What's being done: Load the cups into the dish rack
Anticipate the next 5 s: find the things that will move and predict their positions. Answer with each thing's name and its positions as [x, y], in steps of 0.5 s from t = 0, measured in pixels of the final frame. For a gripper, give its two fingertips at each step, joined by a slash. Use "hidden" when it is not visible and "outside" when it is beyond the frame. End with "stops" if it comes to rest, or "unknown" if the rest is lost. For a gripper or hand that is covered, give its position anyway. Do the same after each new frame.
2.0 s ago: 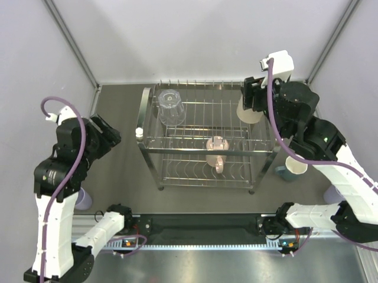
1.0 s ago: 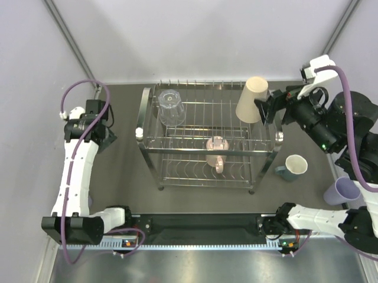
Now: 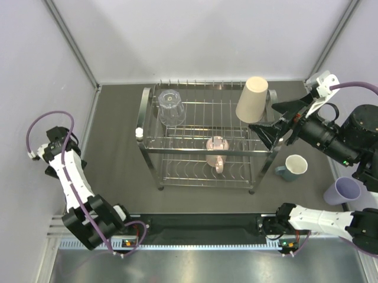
small purple cup: hidden hidden hidden [89, 154] [116, 91] [151, 53] [154, 69] [154, 72] [150, 74] [145, 76] [155, 81]
robot's left gripper: [73, 186]/[79, 177] [80, 191]/[85, 182] [81, 192]/[81, 190] [89, 167]/[89, 167] [111, 78]/[111, 78] [149, 57]/[149, 57] [138, 84]/[138, 84] [138, 75]/[138, 75] [135, 82]/[135, 82] [130, 86]/[130, 86] [143, 97]/[134, 99]
robot's right gripper: [249, 123]/[271, 105] [244, 124]/[265, 105] [243, 116]/[267, 98] [234, 111]/[259, 101] [252, 122]/[272, 116] [224, 123]/[234, 116] [183, 88]/[189, 79] [160, 72]/[166, 63] [157, 72]/[161, 66] [150, 73]/[154, 67] [157, 78]/[164, 71]

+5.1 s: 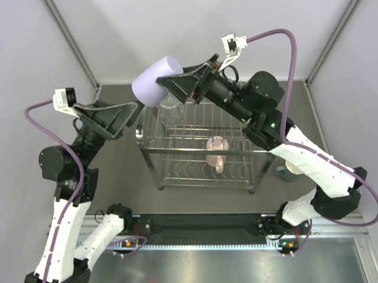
small purple cup: [157, 81] [199, 85] [216, 98] [220, 99] stops
robot's left gripper: [145, 99]/[137, 100] [141, 109]/[144, 106] [142, 114]/[147, 109] [142, 114]/[147, 110] [143, 117]/[148, 112] [143, 117]/[147, 112] [143, 119]/[148, 113] [149, 122]/[154, 115] [159, 127]/[164, 122] [164, 134]/[167, 131] [165, 139]/[169, 139]
robot's right gripper: [159, 78]/[168, 72] [194, 82]/[212, 76] [206, 95]/[224, 89] [211, 96]/[229, 90] [208, 97]/[231, 90] [202, 89]/[225, 79] [227, 42]/[252, 37] [318, 43]/[337, 54] [337, 128]/[351, 140] [327, 151]/[346, 164] [330, 156]/[346, 171]

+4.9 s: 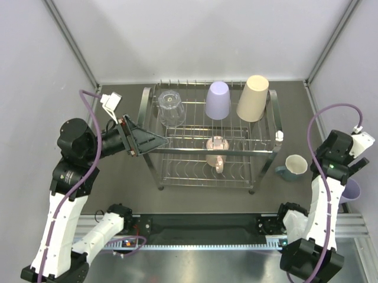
large purple cup: [342, 191] [342, 191] [341, 191] [338, 190] [337, 186] [339, 151] [337, 73] [273, 31] [194, 46] [172, 60] [153, 74]
robot's left gripper: [165, 138]/[169, 138] [165, 144]/[169, 144] [165, 143]/[169, 144] [167, 140]/[170, 139] [161, 142]/[166, 139] [153, 137]/[158, 138] [139, 118]/[141, 123] [132, 84]/[132, 80] [132, 77]/[128, 70] [128, 76]/[123, 70] [132, 67]/[130, 62]
robot's right gripper: [330, 154]/[346, 170] [337, 168]/[348, 184] [332, 174]/[342, 189] [334, 180]/[336, 183] [335, 178]/[336, 178] [337, 147]/[337, 147] [338, 70]/[338, 70] [292, 11]/[292, 11] [191, 48]/[191, 48] [160, 72]/[160, 72] [166, 78]/[166, 74]

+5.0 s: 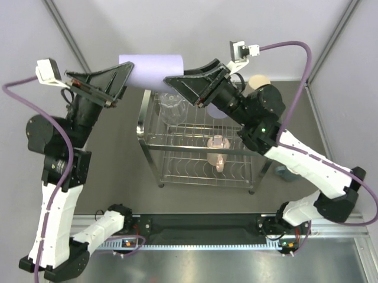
small purple cup: [219, 100] [224, 96] [228, 94] [228, 100] [227, 106] [226, 104] [226, 104] [226, 104] [226, 103] [225, 103] [222, 102]
large purple cup: [152, 73] [183, 85] [208, 96] [203, 101] [198, 106] [197, 112] [198, 113] [199, 115] stops
robot's left gripper: [132, 66]/[130, 62] [145, 56]/[152, 51] [195, 87]/[210, 87] [181, 88]/[198, 89] [184, 92]/[201, 96] [185, 98]/[203, 103] [186, 100]/[203, 105] [187, 102]/[203, 108] [188, 102]/[206, 109] [188, 104]/[209, 112] [184, 99]/[205, 106]
robot's right gripper: [166, 78]/[167, 74] [269, 77]/[278, 77] [329, 102]/[341, 108] [330, 110]/[343, 116] [305, 101]/[320, 105] [260, 66]/[271, 65] [230, 79]/[237, 77] [233, 83]/[233, 83] [235, 90]/[235, 90] [238, 89]/[238, 89] [226, 89]/[226, 89]

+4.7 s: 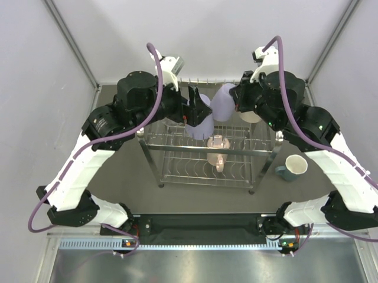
teal mug: [292, 168] [292, 168] [292, 168] [292, 168] [292, 168] [292, 168] [292, 168] [293, 167] [297, 156] [285, 95] [274, 39]
robot's left gripper: [188, 102]/[210, 110] [179, 94]/[200, 101] [175, 96]/[195, 101] [171, 96]/[190, 100] [122, 107]/[138, 115] [110, 130]/[125, 139] [107, 137]/[121, 144] [106, 139]/[118, 146] [114, 135]/[118, 142] [159, 105]/[163, 110] [196, 90]/[205, 96]
robot's right gripper: [231, 90]/[231, 90] [221, 88]/[221, 88] [225, 78]/[225, 78] [299, 64]/[299, 64] [333, 109]/[345, 116] [301, 146]/[309, 157] [290, 154]/[295, 166] [288, 157]/[292, 164] [293, 152]/[293, 152] [310, 46]/[310, 47] [276, 35]/[276, 35]

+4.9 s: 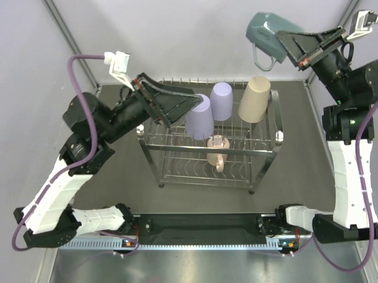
teal mug: [273, 38] [276, 42] [259, 49] [231, 60] [220, 66] [202, 85] [161, 137] [157, 175] [150, 180] [158, 192] [162, 190]
robot's left gripper: [192, 90]/[200, 96] [203, 85]/[210, 94] [228, 83]/[235, 89] [233, 83]/[237, 86] [230, 84]/[231, 85] [209, 104]/[210, 105] [166, 156]/[167, 157] [158, 193]/[158, 195] [153, 195]/[154, 196] [156, 208]/[157, 209] [158, 203]/[160, 204]
robot's right gripper: [278, 32]/[278, 32] [281, 41]/[281, 41] [265, 47]/[265, 47] [234, 59]/[234, 59] [229, 62]/[229, 62] [242, 75]/[245, 73] [295, 101]/[300, 101] [290, 142]/[299, 143] [298, 150]/[306, 152] [294, 151]/[302, 155] [293, 155]/[302, 158]

